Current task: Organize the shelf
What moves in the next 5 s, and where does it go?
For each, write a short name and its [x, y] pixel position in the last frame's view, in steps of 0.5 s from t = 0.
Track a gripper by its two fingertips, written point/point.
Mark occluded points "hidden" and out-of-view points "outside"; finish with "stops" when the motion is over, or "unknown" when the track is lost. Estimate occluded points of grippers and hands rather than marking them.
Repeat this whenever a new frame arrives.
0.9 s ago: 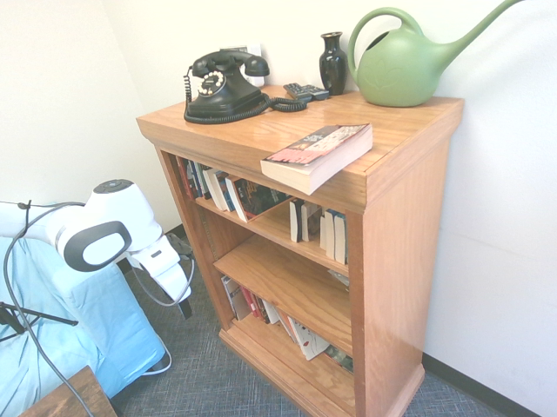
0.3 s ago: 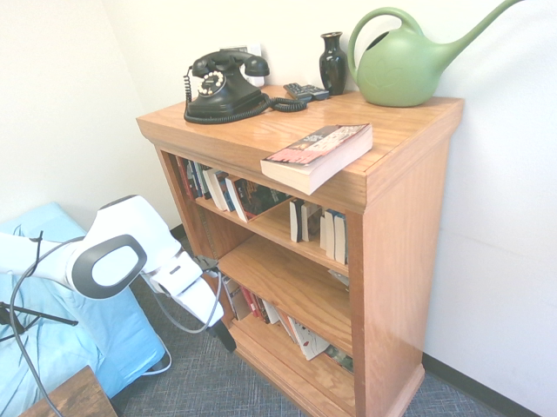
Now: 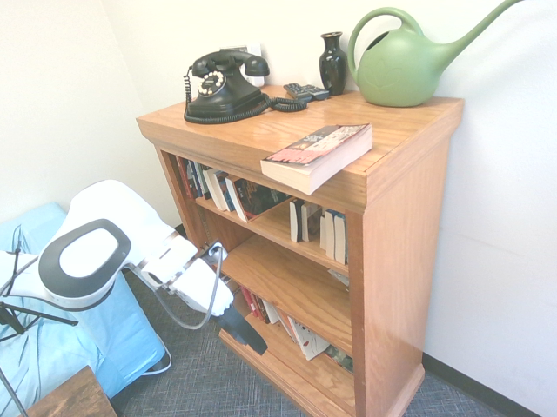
thick red and black paperback book: [319, 154] [319, 154] [319, 154] [319, 154] [324, 151] [332, 147] [333, 146] [333, 146] [333, 145] [334, 141] [312, 139]
gripper: [261, 346]/[246, 339] [252, 237]/[253, 267] [252, 183]/[260, 230] [265, 147]/[278, 193] [296, 139]/[304, 184] [297, 139]/[304, 183] [314, 126]/[320, 171] [319, 128]/[325, 173] [323, 144]/[326, 171] [323, 148]/[324, 157] [308, 155]/[308, 162]

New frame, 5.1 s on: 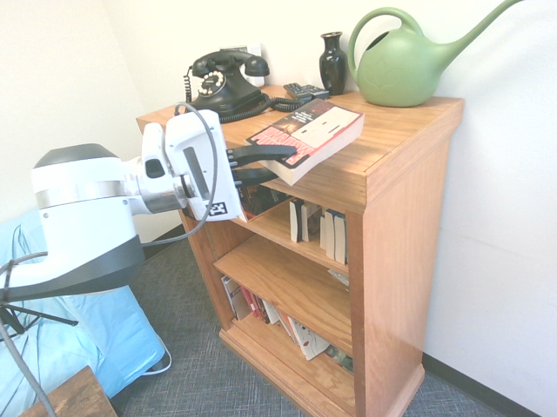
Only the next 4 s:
thick red and black paperback book: [306, 139] [228, 175] [226, 194] [225, 213] [226, 225] [236, 213] [249, 207] [259, 203] [264, 201]
gripper: [290, 155]/[290, 161] [207, 199]/[207, 201] [189, 240]/[187, 240] [199, 253]/[196, 253] [217, 238]/[213, 238] [225, 226]/[222, 226] [238, 222]/[235, 222] [251, 215]/[248, 215] [254, 213]/[251, 213]

